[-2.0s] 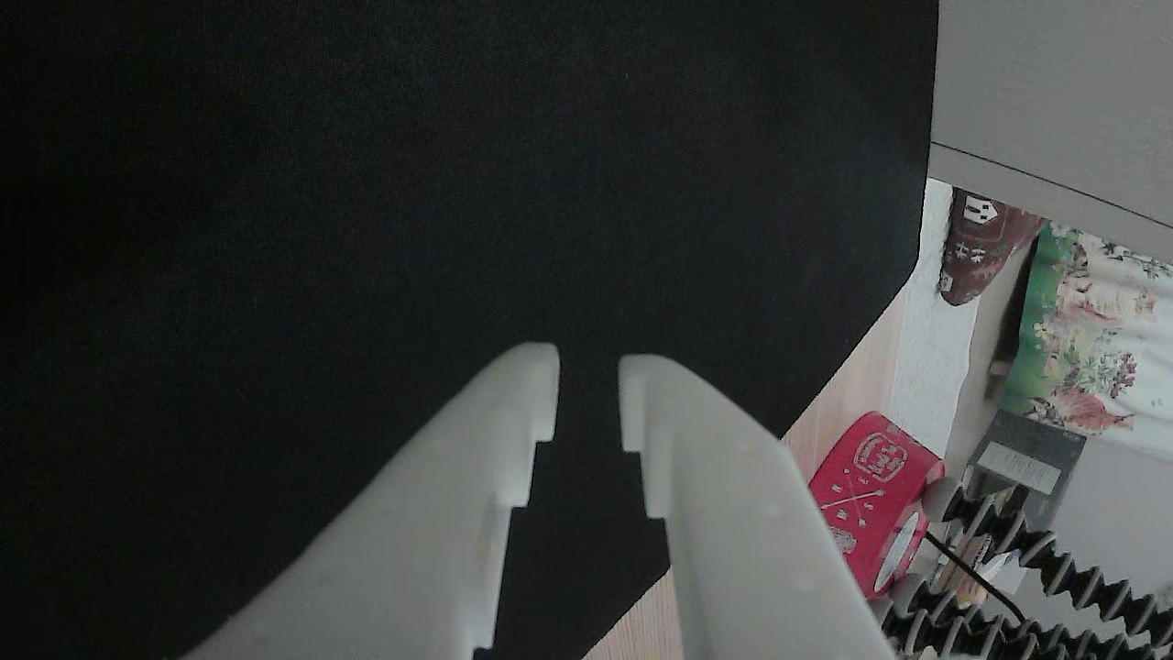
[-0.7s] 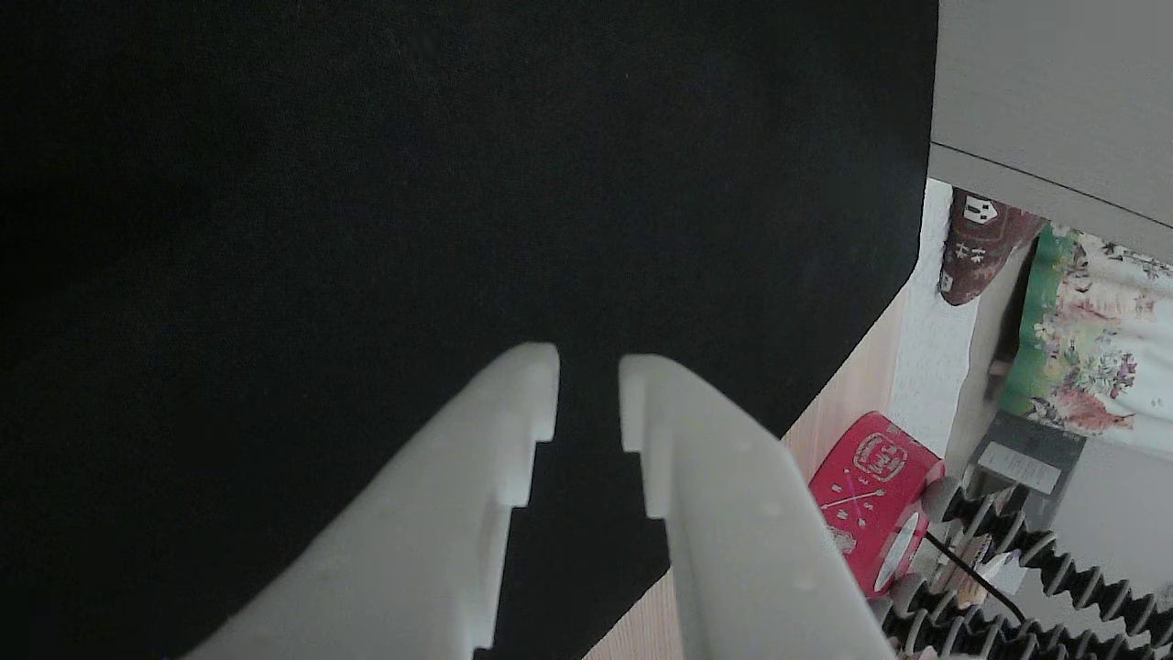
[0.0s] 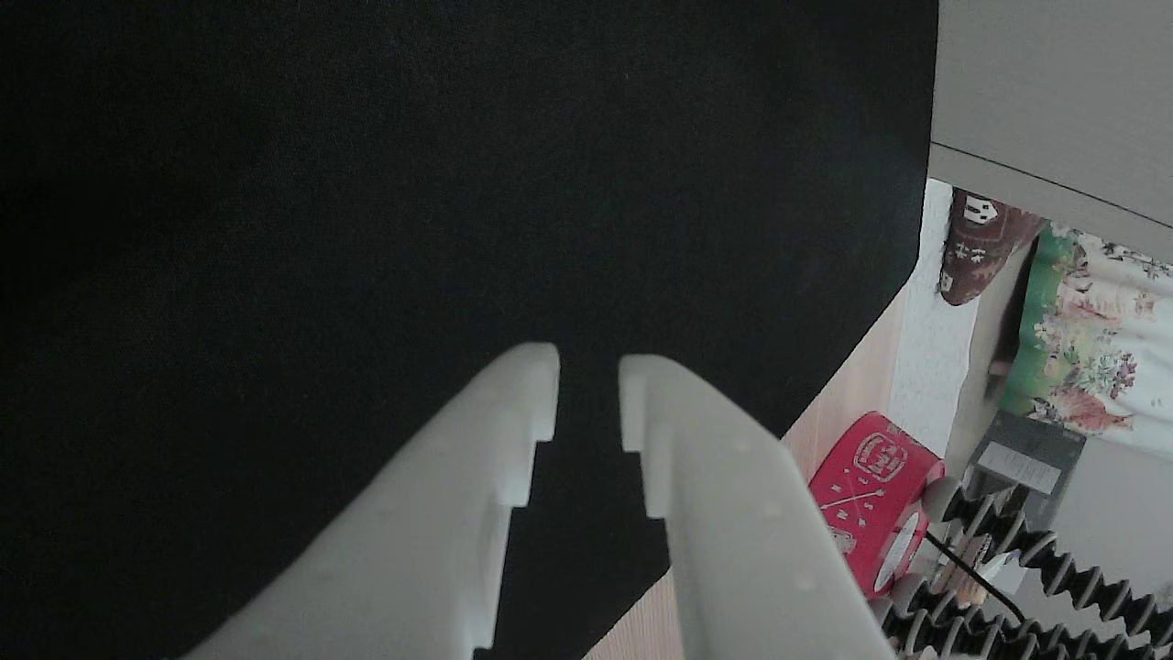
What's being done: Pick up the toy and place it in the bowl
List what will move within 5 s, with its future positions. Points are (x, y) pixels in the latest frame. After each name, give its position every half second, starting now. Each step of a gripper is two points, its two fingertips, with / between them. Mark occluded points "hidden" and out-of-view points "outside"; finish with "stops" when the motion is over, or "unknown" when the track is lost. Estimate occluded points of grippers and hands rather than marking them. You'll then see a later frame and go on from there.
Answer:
red toy meat cube: hidden hidden hidden hidden hidden hidden (422, 11) (448, 67) (500, 236) (522, 300) (513, 279)

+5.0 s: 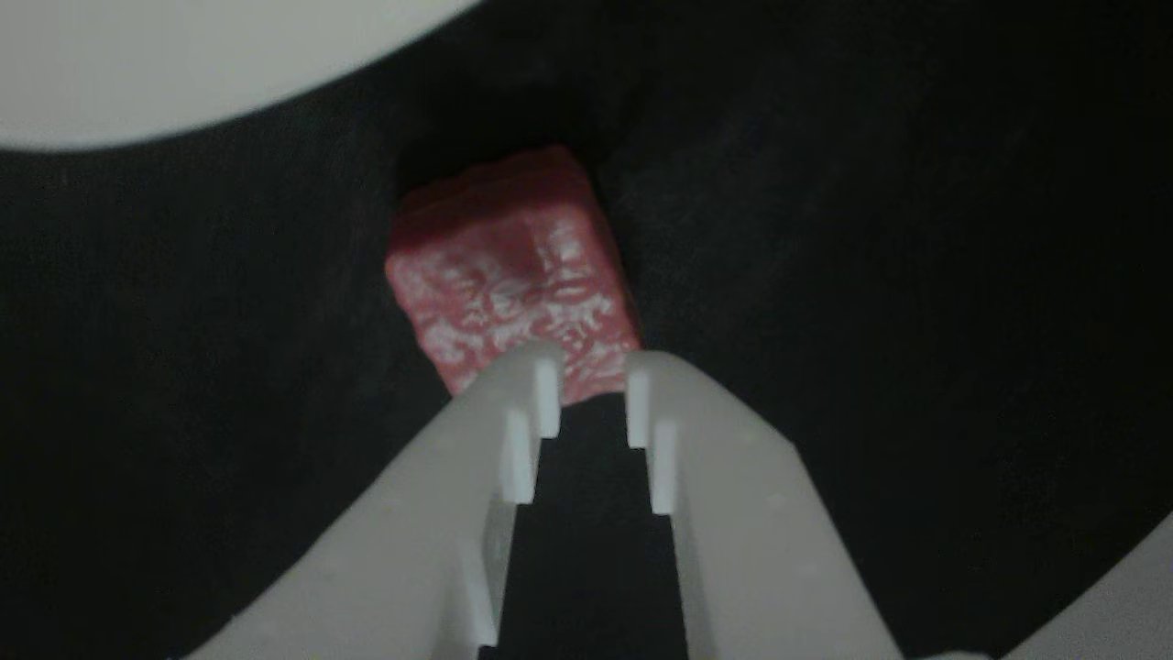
red toy meat cube: (513, 279) (570, 285) (693, 269) (792, 297) (825, 389) (823, 442) (694, 387) (684, 382) stops
white robot gripper: (546, 345)/(640, 358) (546, 345)/(640, 358) (546, 345)/(935, 393) (546, 345)/(1156, 420) (546, 345)/(1156, 420) (546, 345)/(1105, 409) (544, 345)/(847, 357) (543, 343)/(821, 360) stops

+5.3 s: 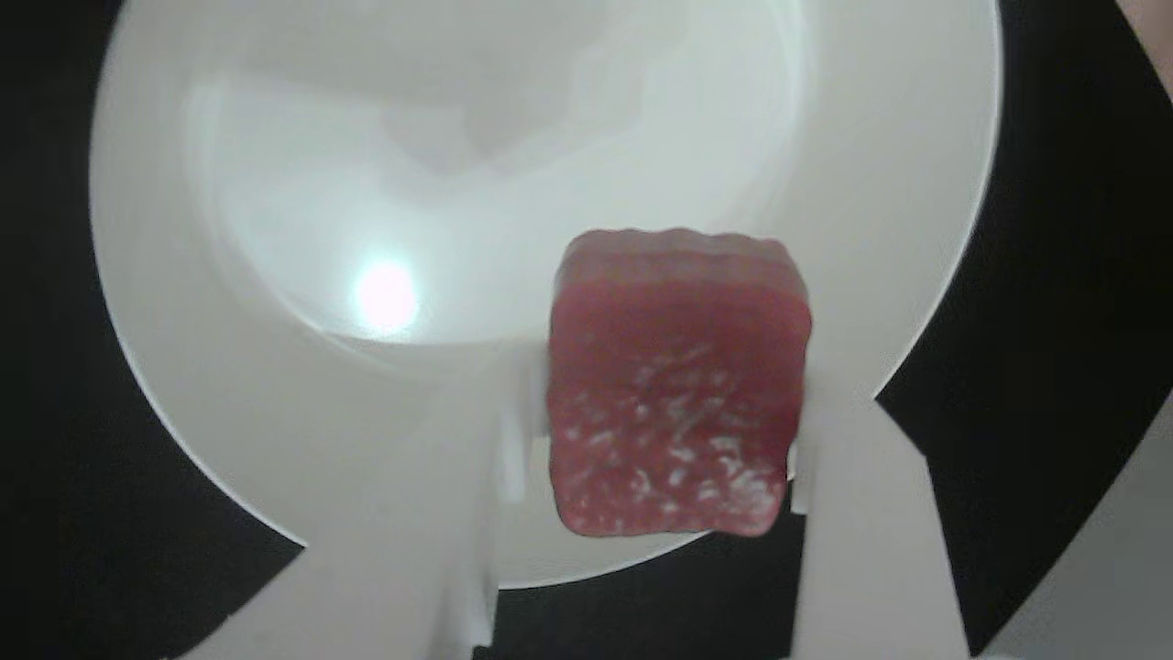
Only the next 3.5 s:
red toy meat cube: (678, 383) (717, 213) hidden hidden hidden hidden hidden hidden
white robot gripper: (539, 346)/(814, 367) (543, 348)/(948, 367) (543, 350)/(754, 363) (543, 352)/(637, 363) stops

